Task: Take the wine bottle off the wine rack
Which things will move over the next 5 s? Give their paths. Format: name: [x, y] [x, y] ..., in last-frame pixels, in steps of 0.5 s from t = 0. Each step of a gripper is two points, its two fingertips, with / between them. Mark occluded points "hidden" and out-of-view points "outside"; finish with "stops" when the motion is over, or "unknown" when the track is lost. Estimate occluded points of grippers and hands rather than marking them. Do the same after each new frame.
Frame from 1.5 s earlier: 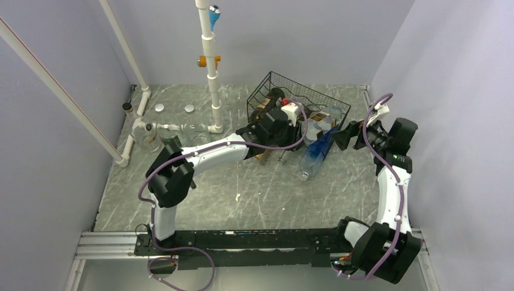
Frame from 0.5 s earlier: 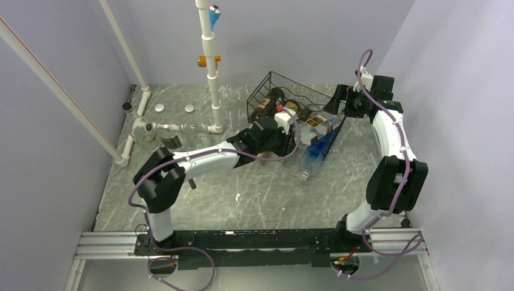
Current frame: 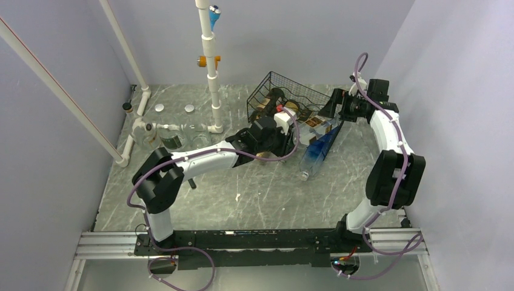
clear square liquor bottle: [310, 131] [293, 138] [276, 145] [259, 160] [248, 176] [242, 185] stops
robot's left gripper: [290, 145]/[295, 148] [281, 144]/[286, 148] [262, 154]/[267, 157] [239, 173]/[245, 176] [225, 189]/[231, 193] [218, 198]/[224, 201] [216, 199]/[222, 203] [215, 199]/[221, 203] [215, 198]/[220, 202] [214, 197]/[219, 201] [216, 193]/[221, 198]
robot's right gripper: [318, 113]/[333, 116] [308, 109]/[323, 108] [290, 122]/[303, 121] [267, 145]/[279, 142] [253, 163]/[265, 159] [249, 173]/[261, 169] [249, 176]/[260, 170] [250, 177]/[260, 170] [251, 176]/[262, 169] [255, 178]/[263, 164] [259, 173]/[259, 152]

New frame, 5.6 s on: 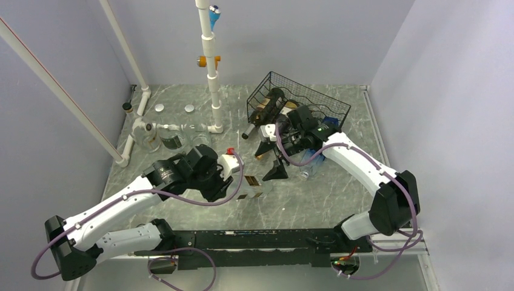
clear square liquor bottle: [247, 187] [252, 186] [259, 183] [261, 185] [262, 187] [263, 187] [264, 184] stops
robot's left gripper: [221, 189]/[225, 195] [226, 185]/[230, 191] [234, 180]/[237, 186] [238, 180]/[242, 186] [238, 172]/[249, 186] [231, 164]/[247, 180] [211, 156]/[229, 166] [224, 158]/[239, 162] [235, 158]/[246, 157] [242, 157]/[246, 156] [242, 156]/[247, 156]
robot's right gripper: [262, 179]/[255, 156] [261, 182]/[254, 159] [257, 188]/[250, 166] [252, 194]/[245, 178] [254, 197]/[247, 183] [255, 197]/[248, 183] [255, 192]/[249, 178] [254, 185]/[249, 172] stops

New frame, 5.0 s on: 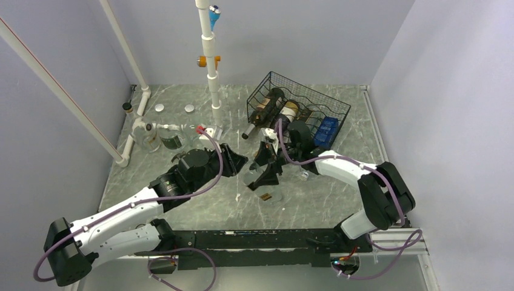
clear square liquor bottle: [262, 182] [239, 169] [222, 153] [218, 134] [215, 124] stops
robot's left gripper: [241, 156]/[247, 157] [226, 153]/[233, 155] [213, 128]/[220, 130] [218, 109]/[224, 112] [215, 103]/[222, 105] [213, 104]/[220, 106] [210, 92]/[222, 96] [203, 85]/[224, 90] [202, 95]/[225, 102] [211, 121]/[230, 127] [222, 134]/[237, 141]
robot's right gripper: [253, 184]/[249, 169] [266, 176]/[259, 156] [279, 170]/[272, 147] [279, 170]/[273, 147] [280, 170]/[273, 147] [280, 170]/[274, 147] [280, 170]/[274, 148] [282, 171]/[276, 148] [285, 170]/[281, 147] [296, 161]/[298, 137] [314, 148]/[325, 129]

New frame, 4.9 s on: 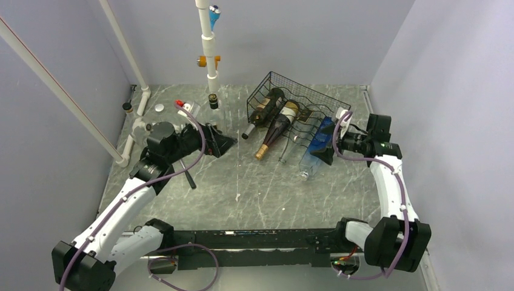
robot's left gripper: [221, 132]/[236, 139] [225, 142]/[238, 148] [227, 144]/[240, 150] [229, 146]/[242, 151] [243, 142]/[257, 148] [254, 139]/[271, 145] [253, 129]/[269, 135] [248, 127]/[262, 131] [252, 130]/[264, 134] [254, 133]/[264, 137] [255, 135]/[260, 137]
robot's right gripper: [310, 151]/[319, 131] [326, 142]/[342, 126] [327, 142]/[344, 131] [328, 144]/[344, 134] [331, 142]/[343, 136] [337, 139]/[350, 134] [333, 142]/[353, 133] stops

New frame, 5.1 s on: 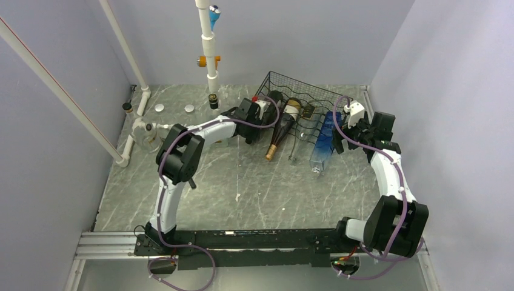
dark green wine bottle: [266, 114] [260, 123] [254, 134] [251, 146] [247, 154] [244, 164] [242, 171] [241, 176] [241, 179] stops
robot's left gripper: [253, 137]/[259, 139] [246, 147]/[252, 150] [239, 157]/[245, 160] [235, 170]/[240, 172] [231, 178]/[236, 181] [226, 189]/[231, 192] [223, 197]/[229, 199] [223, 202]/[229, 204] [223, 205]/[229, 206] [224, 206]/[230, 207] [222, 202]/[232, 203]
robot's right gripper: [332, 141]/[351, 131] [332, 141]/[351, 130] [329, 140]/[348, 128] [327, 143]/[344, 129] [323, 146]/[338, 130] [298, 164]/[302, 139] [273, 189]/[263, 165] [249, 192]/[240, 168] [242, 197]/[234, 174] stops

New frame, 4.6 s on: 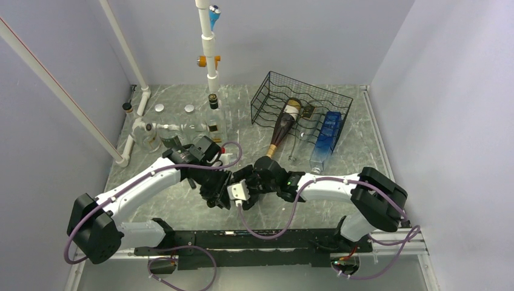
dark green wine bottle: [241, 180] [241, 181] [244, 184] [250, 181] [252, 179] [253, 178] [254, 177] [254, 177] [254, 177] [252, 178] [244, 177]
robot's left gripper: [224, 206]/[229, 207] [221, 199]/[233, 201] [215, 192]/[230, 195] [205, 163]/[223, 168] [209, 160]/[224, 165] [218, 156]/[230, 160] [225, 156]/[237, 160] [230, 159]/[242, 161] [234, 158]/[244, 160] [237, 158]/[241, 160] [230, 158]/[235, 159]
robot's right gripper: [238, 196]/[232, 176] [239, 197]/[233, 178] [241, 197]/[236, 177] [242, 193]/[239, 173] [244, 193]/[241, 174] [244, 191]/[242, 173] [243, 190]/[242, 172] [243, 189]/[242, 172] [244, 190]/[242, 172] [244, 191]/[243, 174] [245, 190]/[240, 170]

